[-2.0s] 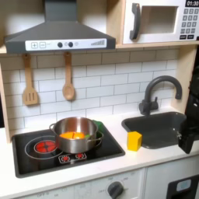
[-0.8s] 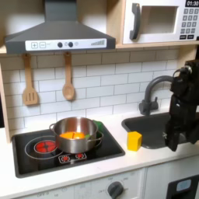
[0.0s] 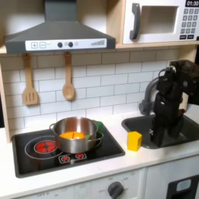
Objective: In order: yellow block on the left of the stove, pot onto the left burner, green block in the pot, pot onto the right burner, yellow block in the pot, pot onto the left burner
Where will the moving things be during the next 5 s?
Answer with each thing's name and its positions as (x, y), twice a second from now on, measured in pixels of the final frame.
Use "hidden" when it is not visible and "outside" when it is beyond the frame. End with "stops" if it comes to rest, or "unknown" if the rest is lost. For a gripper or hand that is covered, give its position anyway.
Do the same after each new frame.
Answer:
gripper: (165, 137) (159, 136) (160, 128) (155, 124) (147, 123) (143, 128) (137, 129) (133, 131) (140, 134) (141, 134) (139, 135)

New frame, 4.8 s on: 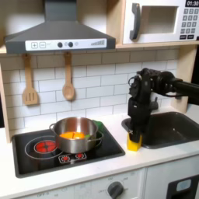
yellow block: (134, 141) (134, 141) (134, 141) (134, 141) (134, 141) (134, 141) (133, 142) (136, 142) (137, 136) (138, 129) (139, 123)
gripper: (140, 135) (137, 136) (136, 137) (136, 139) (136, 140) (136, 140) (136, 140) (139, 140) (142, 134) (141, 130) (142, 122)

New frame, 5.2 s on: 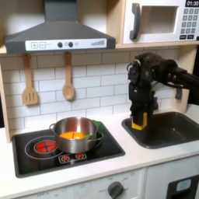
yellow block: (139, 120) (139, 113) (134, 110) (125, 109) (116, 112) (108, 114) (99, 116) (89, 117) (81, 118) (77, 120) (76, 120)
gripper: (142, 119) (143, 111) (137, 107) (128, 107) (119, 111) (111, 113) (103, 115) (90, 114) (83, 116) (79, 119) (78, 119)

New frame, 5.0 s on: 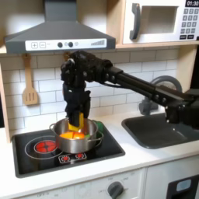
yellow block: (76, 120) (70, 121) (65, 121) (57, 125) (49, 130) (41, 136) (35, 144) (33, 149) (32, 150) (32, 152) (31, 152)
gripper: (78, 119) (75, 115) (67, 119) (60, 123) (53, 127) (43, 134) (37, 140) (35, 146) (34, 149) stops

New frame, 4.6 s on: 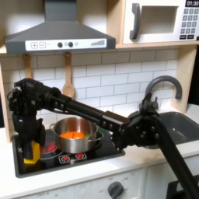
gripper: (33, 149) (33, 149) (35, 147) (35, 139) (41, 132) (54, 130) (59, 132) (64, 135) (66, 137) (66, 138) (68, 138)

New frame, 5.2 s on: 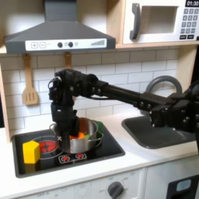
steel pot with toy carrot: (76, 135) (76, 135) (76, 135) (77, 135) (78, 135) (77, 134) (72, 135) (67, 136) (64, 136) (62, 136) (62, 136)
gripper: (69, 139) (69, 143) (69, 143) (68, 143) (68, 143) (66, 141) (61, 142) (57, 143) (53, 144) (52, 145) (52, 145)

